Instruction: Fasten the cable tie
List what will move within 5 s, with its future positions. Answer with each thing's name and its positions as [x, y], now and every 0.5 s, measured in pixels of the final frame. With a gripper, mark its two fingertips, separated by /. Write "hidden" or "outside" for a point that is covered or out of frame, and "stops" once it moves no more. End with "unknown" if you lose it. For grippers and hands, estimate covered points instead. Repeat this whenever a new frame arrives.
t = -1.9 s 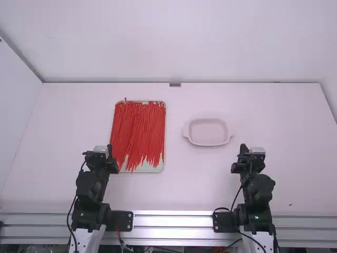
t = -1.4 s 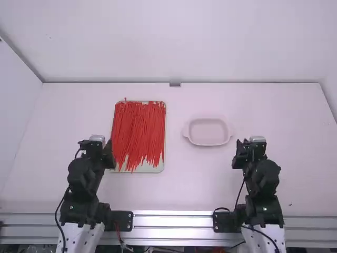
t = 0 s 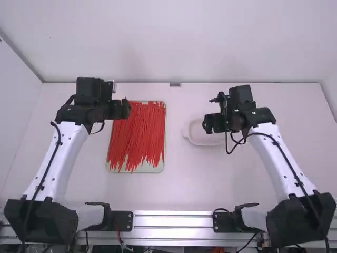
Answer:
robot's left gripper: [109, 108]/[131, 107] [113, 105]/[134, 104] [116, 101]/[137, 99] [121, 101]/[141, 101] [131, 105]/[137, 105] [131, 104]/[138, 104] [130, 115]/[135, 115] [121, 110]/[128, 110] [120, 110]/[127, 110] [123, 113]/[130, 114] [123, 114]/[130, 115]
robot's right gripper: [203, 125]/[224, 122] [209, 123]/[232, 124] [206, 124]/[229, 123] [202, 123]/[225, 122] [202, 122]/[225, 122] [202, 123]/[225, 122] [203, 123]/[226, 123] [203, 123]/[226, 124] [203, 123]/[226, 123] [197, 124]/[220, 123] [195, 125]/[218, 123]

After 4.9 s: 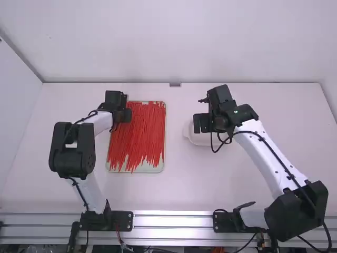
robot's left gripper: [123, 114]/[130, 114] [124, 118]/[131, 118] [121, 109]/[128, 110] [120, 100]/[128, 101] [124, 108]/[130, 108] [125, 115]/[130, 115] [125, 115]/[130, 115] stops

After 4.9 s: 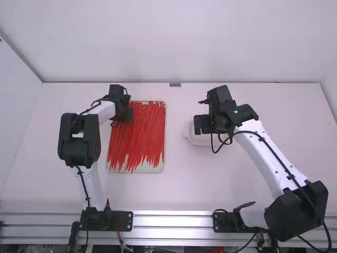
red cable tie: [122, 134] [121, 133] [121, 131] [120, 121] [117, 101] [111, 99] [116, 110] [129, 122] [141, 124] [154, 124] [165, 124]
robot's left gripper: [126, 117]/[128, 117] [127, 118]/[128, 119] [126, 117]/[127, 117] [124, 106]/[125, 106] [120, 84]/[120, 84] [103, 63]/[104, 63] [99, 78]/[100, 78] [115, 93]/[116, 93] [134, 92]/[135, 92] [148, 91]/[148, 91] [153, 89]/[153, 89]
robot's right gripper: [196, 127]/[219, 125] [196, 127]/[219, 125] [196, 127]/[219, 125] [196, 127]/[219, 125] [196, 127]/[219, 125] [196, 125]/[218, 123] [194, 122]/[216, 120] [179, 116]/[198, 112] [165, 109]/[179, 100] [155, 116]/[168, 105] [157, 114]/[164, 107]

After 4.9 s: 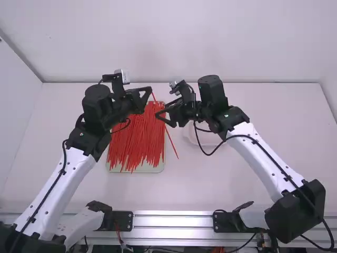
red cable tie: [164, 124] [168, 123] [177, 115] [190, 101] [193, 92] [186, 90] [178, 87] [172, 84] [172, 85] [170, 75] [165, 70]
robot's left gripper: [151, 89]/[151, 89] [153, 89]/[154, 89] [150, 87]/[157, 87] [142, 71]/[160, 83] [154, 58]/[164, 77] [171, 54]/[170, 81] [174, 59]/[173, 74] [173, 53]/[173, 66] [172, 58]/[172, 58] [169, 46]/[169, 46] [164, 41]/[164, 41]
robot's right gripper: [156, 115]/[165, 107] [160, 111]/[160, 111] [165, 107]/[165, 107] [186, 90]/[186, 90] [185, 85]/[185, 85] [180, 83]/[180, 83] [171, 83]/[171, 83] [166, 77]/[166, 77] [165, 82]/[165, 77] [165, 105]/[163, 91] [165, 106]/[164, 101]

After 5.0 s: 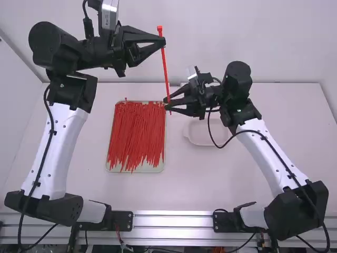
red cable tie: [165, 70] [171, 65] [196, 46] [232, 34] [258, 32] [265, 37] [264, 63] [241, 62] [220, 50] [214, 37] [192, 34]
robot's left gripper: [164, 41]/[164, 41] [163, 26]/[164, 55] [155, 25]/[163, 49] [150, 20]/[160, 44] [149, 19]/[160, 43] [149, 18]/[160, 43] [150, 19]/[161, 44] [148, 20]/[160, 41] [144, 18]/[159, 34] [144, 18]/[158, 33] [140, 11]/[155, 23]
robot's right gripper: [165, 106]/[164, 101] [165, 101]/[165, 101] [184, 82]/[184, 82] [215, 59]/[215, 59] [237, 58]/[237, 58] [247, 68]/[247, 68] [254, 88]/[254, 88] [245, 94]/[245, 94] [221, 81]/[221, 81] [218, 68]/[218, 68] [207, 62]/[207, 62]

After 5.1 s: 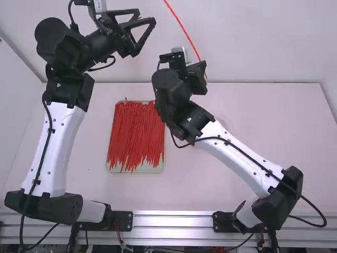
red cable tie: [186, 34] [171, 38] [160, 42] [153, 43] [148, 45] [148, 47] [152, 57] [157, 67] [161, 74] [165, 72] [168, 71]
robot's left gripper: [139, 11]/[154, 20] [135, 9]/[148, 10] [138, 6]/[139, 6] [138, 6]/[138, 6] [134, 9]/[134, 9] [142, 16]/[142, 16] [156, 41]/[156, 41] [162, 53]/[162, 53] [166, 46]/[166, 46] [168, 44]/[168, 44] [169, 37]/[169, 48]
robot's right gripper: [204, 63]/[204, 63] [191, 67]/[191, 67] [180, 71]/[180, 71] [173, 73]/[185, 71] [148, 88]/[176, 79] [184, 90]/[223, 74] [186, 98]/[213, 72] [172, 95]/[183, 65] [165, 97]/[166, 79] [165, 88]/[165, 88] [168, 83]/[168, 83]

